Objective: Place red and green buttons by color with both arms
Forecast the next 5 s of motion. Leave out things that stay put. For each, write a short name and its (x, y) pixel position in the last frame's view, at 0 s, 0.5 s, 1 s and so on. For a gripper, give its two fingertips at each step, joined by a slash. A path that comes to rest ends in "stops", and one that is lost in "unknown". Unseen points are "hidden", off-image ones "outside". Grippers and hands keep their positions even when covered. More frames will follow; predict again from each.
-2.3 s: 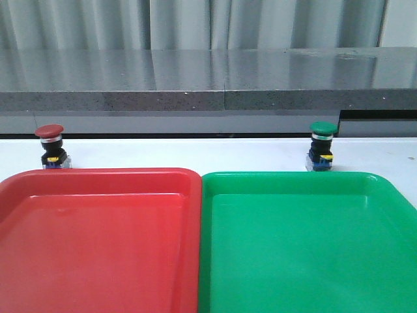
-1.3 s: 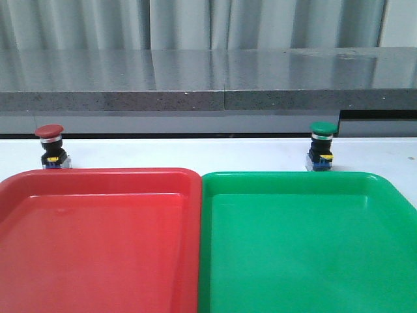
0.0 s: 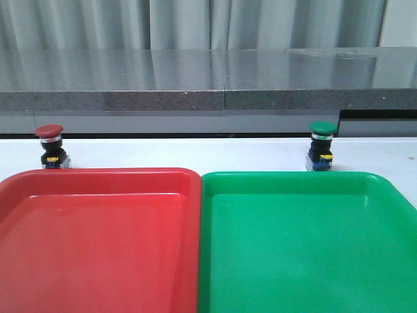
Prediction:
red push button: (53, 148) (53, 148) (53, 148) (53, 148) (53, 148) (56, 147) (57, 115) (68, 127) (77, 160) (82, 186) (85, 191)
robot's left gripper: outside outside (27, 95)/(75, 90) (59, 142)/(101, 142) (67, 162)/(107, 163) (78, 159)/(98, 160) (78, 129)/(98, 126) (83, 130)/(105, 125) (99, 168)/(123, 162) (103, 199)/(126, 194) (99, 203)/(131, 197)

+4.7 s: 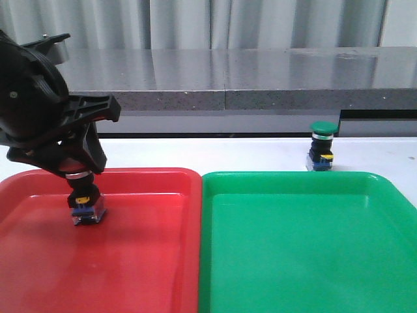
robot's left gripper: (103, 202)/(127, 197) (93, 203)/(136, 194) (70, 117)/(114, 106) outside/(28, 13) outside outside stops

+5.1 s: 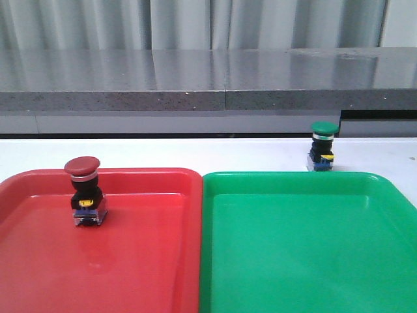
robot's right gripper: outside outside outside outside outside outside outside (329, 46)/(375, 52) (295, 108)/(335, 112) (294, 141)/(332, 143) (300, 133)/(321, 135)

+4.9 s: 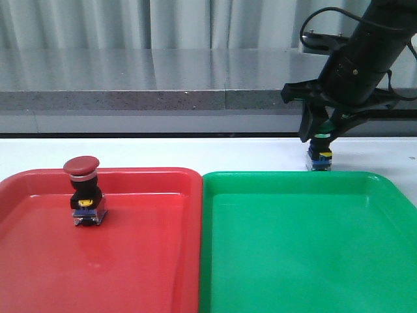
green push button: (321, 147) (328, 114) (330, 134) (329, 174) (328, 181) (327, 186) stops
robot's right gripper: (301, 138)/(323, 139) (307, 105)/(330, 106) (303, 121)/(330, 124) (305, 164)/(332, 168) (305, 173)/(332, 176) (300, 179)/(336, 184) (294, 137)/(337, 143) (333, 29)/(380, 37) outside outside outside

